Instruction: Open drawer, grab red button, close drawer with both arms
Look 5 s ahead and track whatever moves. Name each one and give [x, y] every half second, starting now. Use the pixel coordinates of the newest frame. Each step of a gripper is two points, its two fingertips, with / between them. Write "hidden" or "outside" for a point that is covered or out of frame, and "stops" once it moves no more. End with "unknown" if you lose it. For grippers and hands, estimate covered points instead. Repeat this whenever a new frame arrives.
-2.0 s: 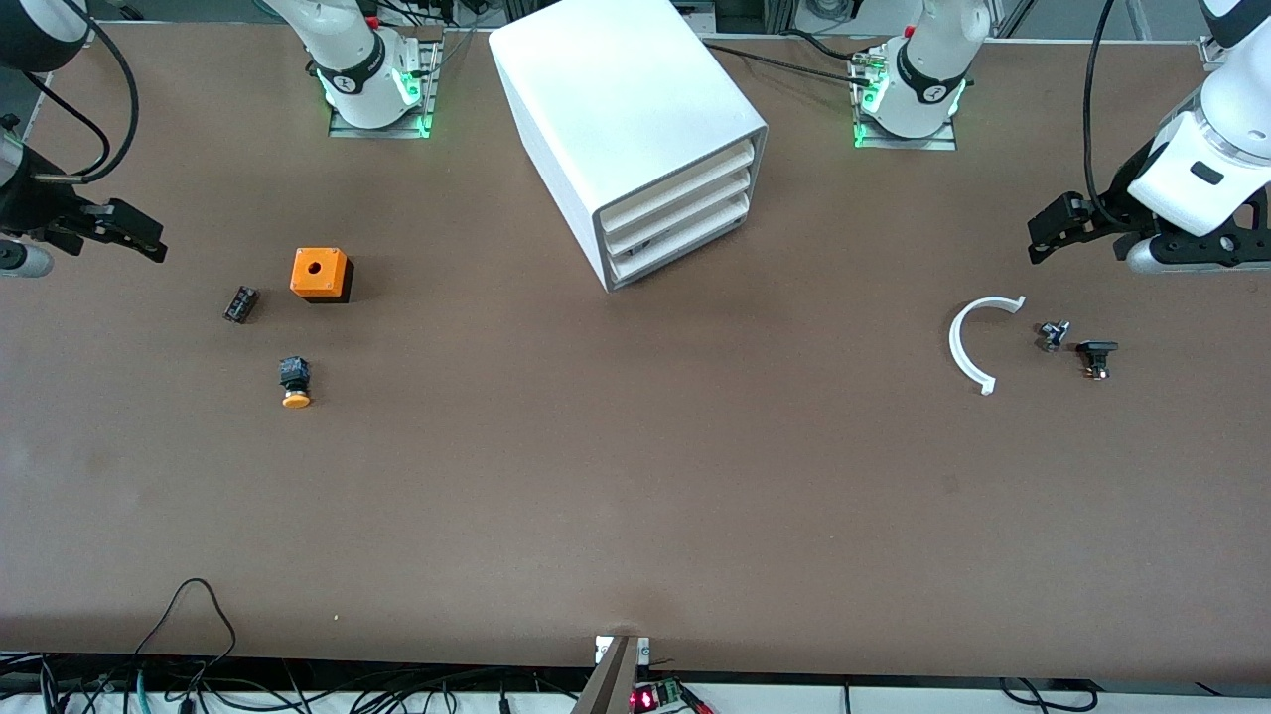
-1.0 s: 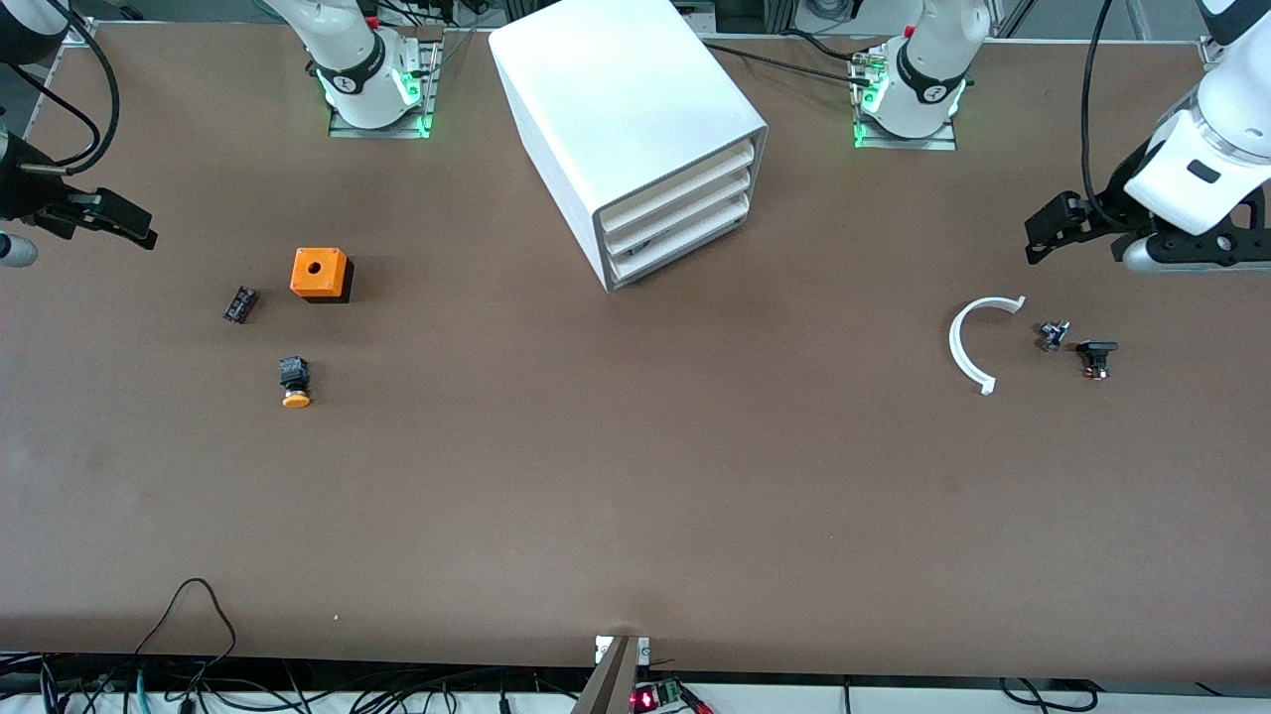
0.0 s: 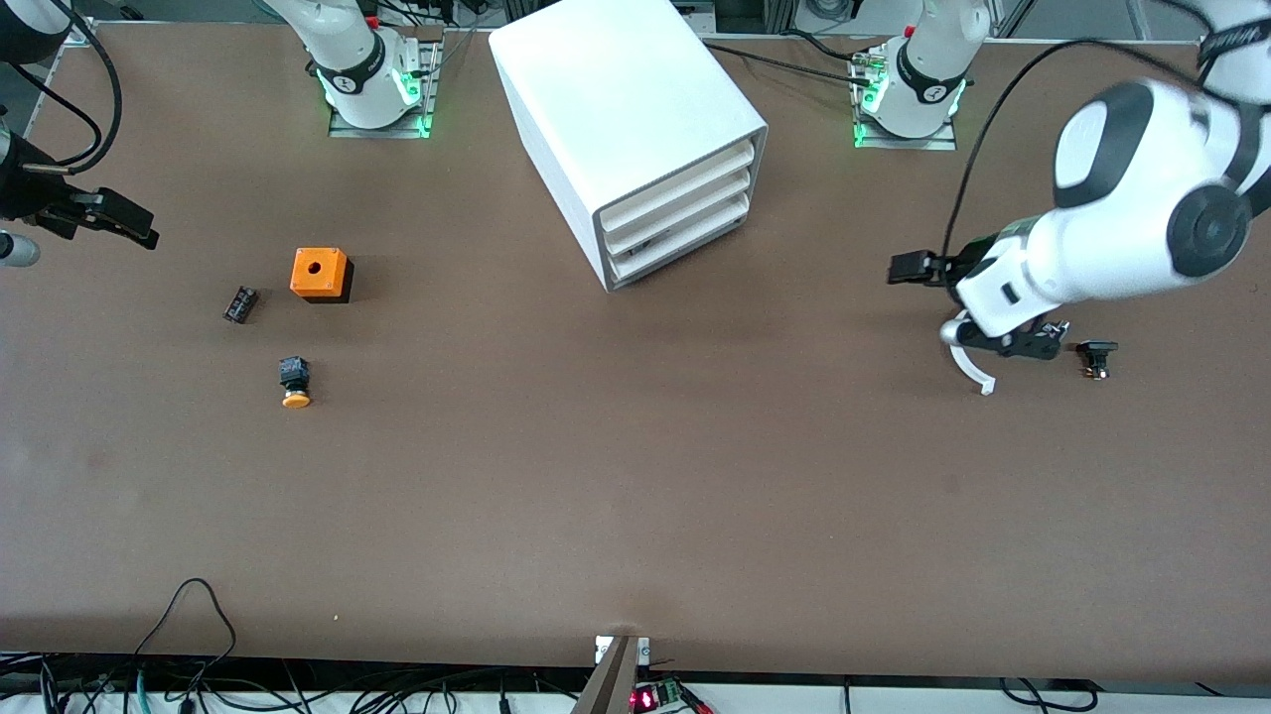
white drawer: [639, 163] [639, 163] [639, 163] [639, 163] [639, 163] [642, 165] [680, 216] [705, 250] stops
robot's left gripper: [891, 276]/[950, 287] [773, 268]/[807, 275] [723, 222]/[753, 237] [697, 195]/[727, 213] [696, 190]/[719, 203] [697, 191]/[712, 201] [750, 255]/[760, 260] [776, 299]/[799, 310] [892, 324]/[937, 344] [1041, 245]/[1118, 269] [1049, 251]/[1131, 265]
robot's right gripper: [76, 232]/[151, 242] [76, 232]/[151, 242] [78, 232]/[153, 242] [122, 237]/[198, 240] [164, 220]/[242, 218] [187, 216]/[265, 210] [194, 240]/[272, 232] [271, 281]/[346, 261] [377, 348]/[440, 311] [509, 347]/[563, 296] [641, 340]/[677, 286]

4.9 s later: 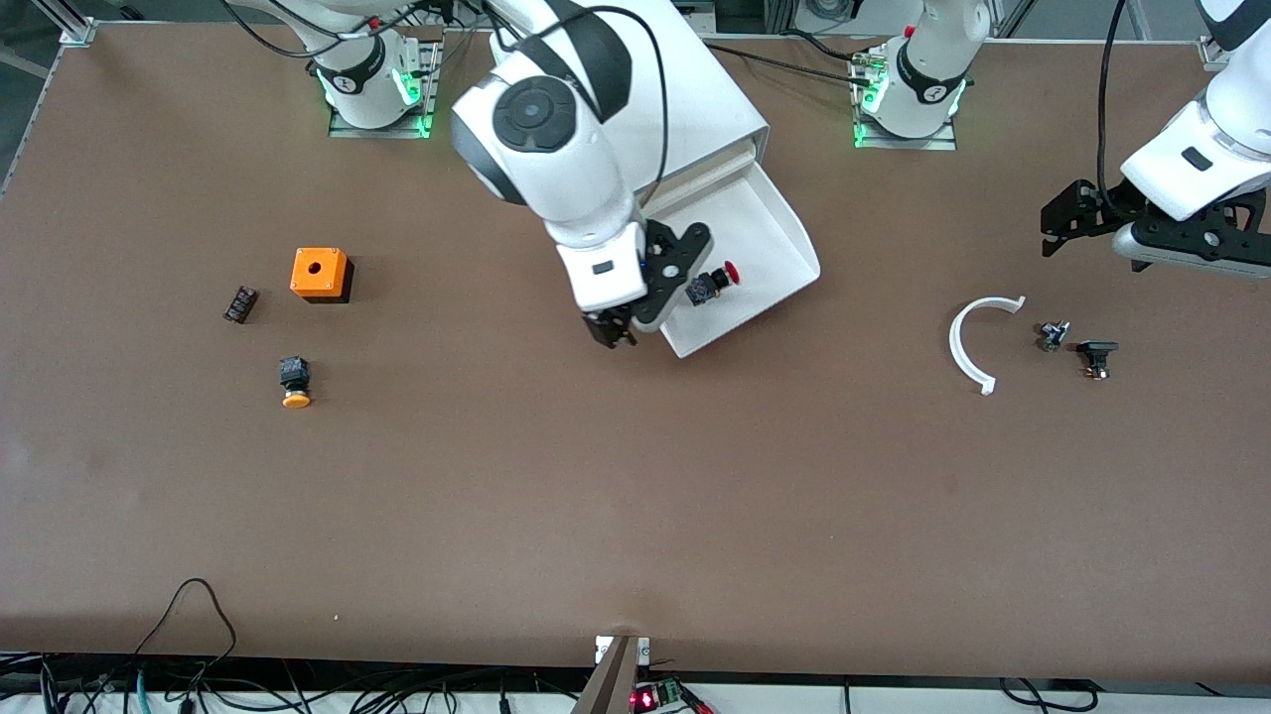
red push button with black body: [711, 282] [711, 282] [711, 282] [711, 282] [711, 282] [711, 282] [711, 282] [711, 282] [711, 281] [713, 270] [688, 270]
robot's right gripper: [631, 341]/[669, 287] [657, 335]/[678, 280] [679, 314]/[684, 261] [695, 302]/[689, 250] [690, 305]/[681, 254] [697, 309]/[687, 258] [696, 312]/[686, 262] [699, 315]/[690, 271] [697, 309]/[691, 280] [695, 295]/[690, 272] [662, 296]/[662, 271]

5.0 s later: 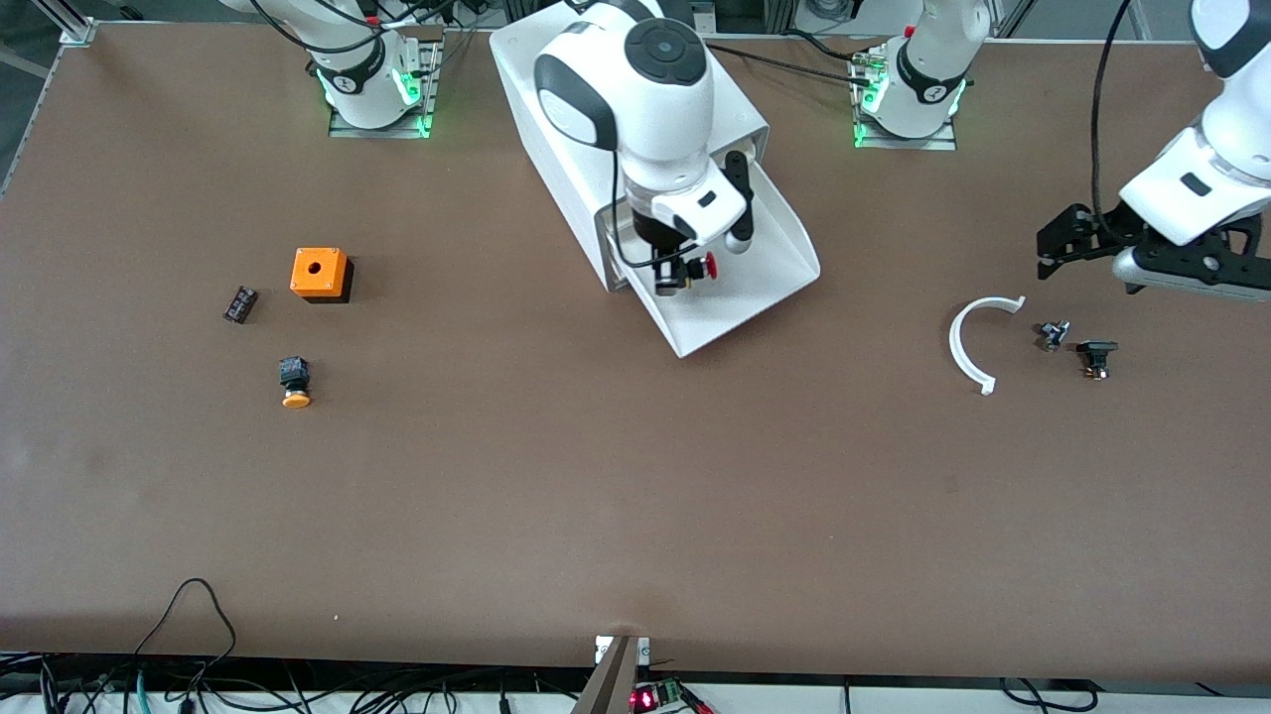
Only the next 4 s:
white drawer: [707, 254] [707, 254] [697, 240] [681, 218] [665, 197] [652, 180] [643, 169] stops
red push button with black body: [687, 270] [579, 355] [493, 388] [422, 391] [372, 391] [375, 385] stops
robot's left gripper: [1037, 274]/[1117, 287] [863, 337]/[928, 333] [798, 360]/[848, 343] [752, 320]/[795, 297] [705, 256]/[752, 236] [699, 237]/[747, 219] [749, 289]/[797, 264] [896, 288]/[962, 271] [1038, 268]/[1112, 260]
robot's right gripper: [660, 297]/[661, 272] [560, 368]/[576, 344] [427, 402]/[456, 389] [373, 377]/[400, 376] [353, 376]/[378, 377] [363, 368]/[386, 369] [337, 365]/[383, 372] [275, 355]/[335, 369] [175, 329]/[247, 351]

